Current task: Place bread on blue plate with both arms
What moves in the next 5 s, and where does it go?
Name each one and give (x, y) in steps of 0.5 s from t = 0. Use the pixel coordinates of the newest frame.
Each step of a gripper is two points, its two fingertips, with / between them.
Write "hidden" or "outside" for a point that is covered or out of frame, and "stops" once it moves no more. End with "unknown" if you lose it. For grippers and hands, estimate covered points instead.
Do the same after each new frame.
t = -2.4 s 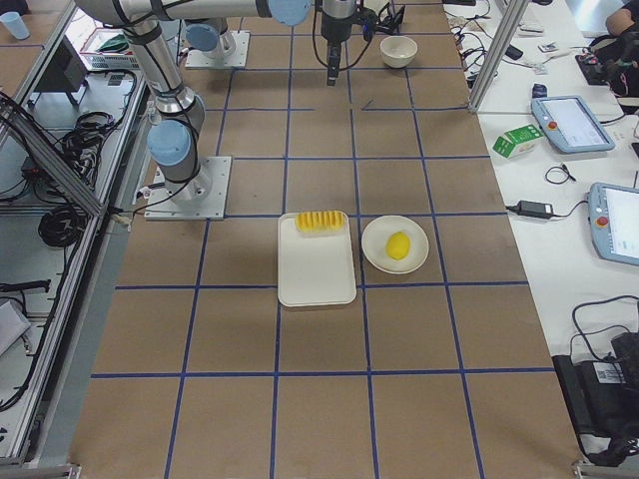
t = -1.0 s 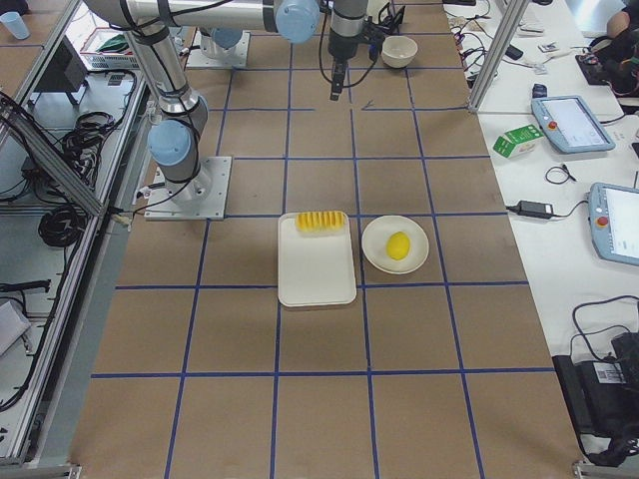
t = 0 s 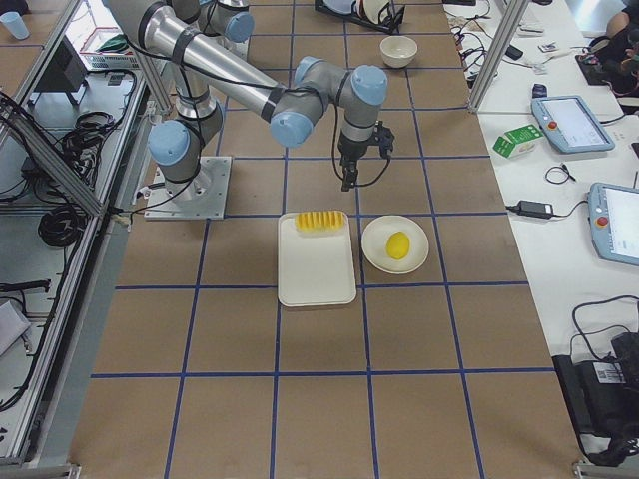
yellow ridged bread: (319, 221) (319, 221) (319, 221) (319, 221) (319, 221) (322, 221) (333, 203) (345, 174) (353, 136) (355, 114) (355, 103)
blue plate: (340, 2) (340, 2) (340, 2) (340, 2) (340, 2) (340, 1) hidden hidden (330, 12) (340, 69) (342, 88)
robot's left gripper: outside outside outside outside outside outside outside outside (327, 6)/(327, 6) (337, 61)/(337, 61) (335, 85)/(335, 85)
robot's right gripper: (342, 172)/(343, 196) (332, 194)/(334, 218) (328, 207)/(328, 231) (324, 211)/(324, 235) (323, 216)/(323, 232) (326, 221)/(326, 227) (336, 213)/(336, 217) (352, 171)/(352, 174) (359, 134)/(358, 136) (360, 112)/(359, 114) (360, 99)/(359, 101)

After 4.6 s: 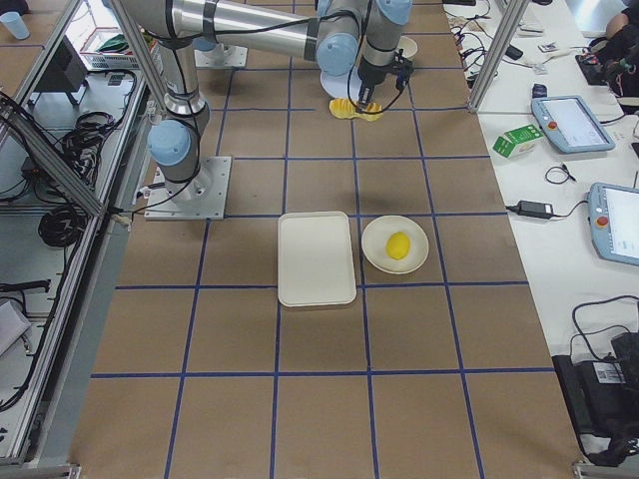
yellow ridged bread: (355, 110) (355, 101) (354, 92) (350, 91) (343, 99) stops
blue plate: (342, 81) (342, 90) (342, 99) stops
robot's left gripper: (337, 69)/(337, 69) (335, 84)/(336, 85) (347, 53)/(351, 64) (346, 4)/(348, 17) outside outside outside stops
robot's right gripper: (360, 109)/(360, 111) (360, 97)/(360, 99) (361, 88)/(360, 90) (352, 88)/(352, 90) (344, 97)/(344, 99) (344, 100)/(344, 102) (345, 90)/(345, 105) (352, 82)/(352, 100) (350, 79)/(348, 99) (335, 71)/(332, 91) (333, 74)/(330, 94)

